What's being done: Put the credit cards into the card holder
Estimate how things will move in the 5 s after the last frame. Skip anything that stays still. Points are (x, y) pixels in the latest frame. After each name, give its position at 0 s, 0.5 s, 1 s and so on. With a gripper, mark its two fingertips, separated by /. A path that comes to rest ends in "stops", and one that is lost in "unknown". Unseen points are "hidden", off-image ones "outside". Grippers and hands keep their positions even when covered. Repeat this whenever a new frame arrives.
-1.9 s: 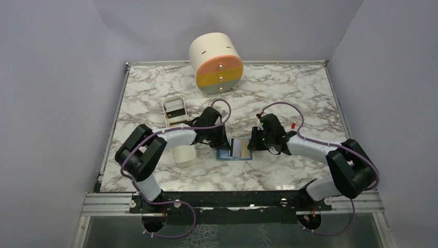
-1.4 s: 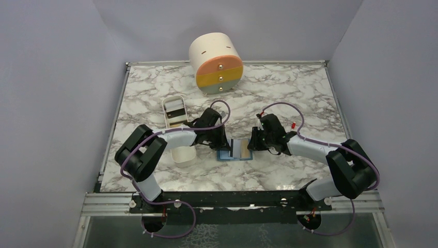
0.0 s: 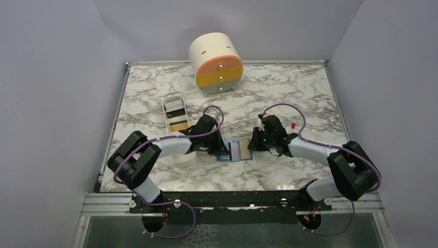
robot's left gripper: (229, 153)/(229, 153) (230, 151)/(230, 151) (231, 150)/(231, 150) (232, 151)/(234, 150) (235, 150)/(236, 150) (234, 152)/(234, 152) (230, 151)/(230, 151) (228, 149)/(228, 149) (230, 150)/(230, 150) (235, 151)/(237, 150) (240, 150)/(243, 149)

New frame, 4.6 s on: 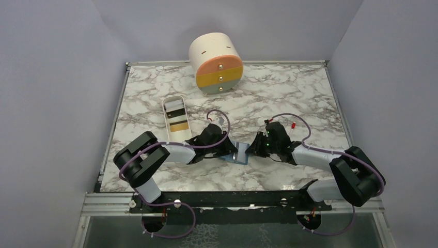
robot's left gripper: (236, 151)/(237, 150) (239, 149)/(244, 149) (229, 132)/(239, 134) (197, 105)/(208, 112) (171, 101)/(180, 110) (170, 104)/(177, 113) (171, 104)/(178, 113) (171, 103)/(176, 111) (173, 106)/(175, 110) stops
robot's right gripper: (246, 151)/(248, 152) (250, 147)/(253, 148) (253, 143)/(257, 143) (252, 142)/(256, 142) (251, 140)/(255, 140) (251, 141)/(254, 141) (251, 142)/(254, 142) (250, 142)/(254, 142) (250, 140)/(253, 141) stops

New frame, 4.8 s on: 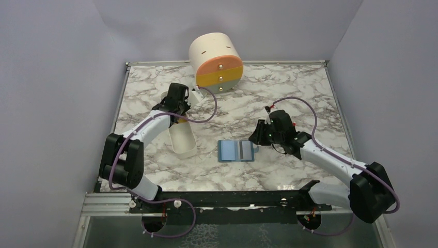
black card: hidden hidden (207, 107) (214, 114) (220, 121) (223, 123) (229, 130) (237, 138) (240, 142) stops
robot's left gripper: (175, 107)/(175, 107) (178, 101)/(178, 101) (198, 103)/(198, 103) (213, 118)/(213, 118) (216, 120)/(216, 120) (219, 124)/(219, 124) (213, 124)/(220, 126) (218, 140)/(224, 142) (223, 151)/(224, 151) (223, 155)/(223, 155) (223, 155)/(224, 155)
robot's right gripper: (249, 138)/(253, 139) (246, 134)/(250, 134) (238, 129)/(241, 129) (233, 125)/(237, 125) (228, 119)/(231, 119) (227, 120)/(228, 120) (231, 125)/(232, 125) (239, 134)/(240, 134) (242, 139)/(243, 139) stops

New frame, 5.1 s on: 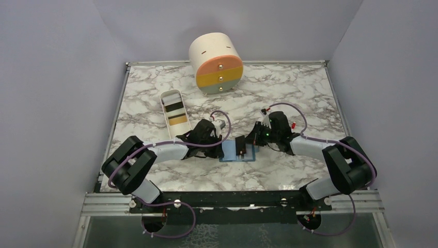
robot's left gripper: (223, 155)/(224, 155) (223, 155)/(224, 155) (223, 155)/(224, 156) (225, 157)/(226, 157) (226, 157)/(227, 158) (226, 157)/(227, 157) (227, 156)/(228, 157) (226, 153)/(229, 153) (228, 149)/(233, 150) stops

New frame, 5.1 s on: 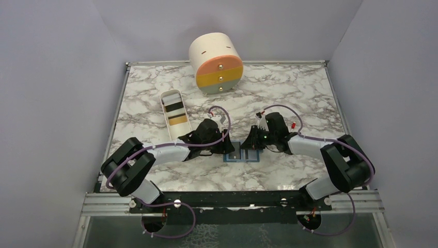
black card: (234, 151) (234, 151) (234, 151) (234, 151) (234, 151) (240, 150) (245, 149) stops
robot's left gripper: (226, 148)/(234, 149) (228, 146)/(236, 147) (227, 147)/(236, 147) (229, 147)/(237, 147) (230, 146)/(238, 146) (238, 146)/(245, 146) (242, 146)/(249, 146) (242, 146)/(250, 146) (223, 118)/(233, 122) (183, 103)/(193, 108) (171, 103)/(180, 110)
robot's right gripper: (240, 147)/(242, 147) (240, 150)/(241, 150) (240, 150)/(241, 150) (240, 150)/(240, 150) (240, 150)/(240, 150) (239, 149)/(240, 149) (244, 145)/(246, 145) (253, 140)/(258, 140) (251, 139)/(257, 139) (247, 142)/(252, 142) (245, 143)/(250, 142)

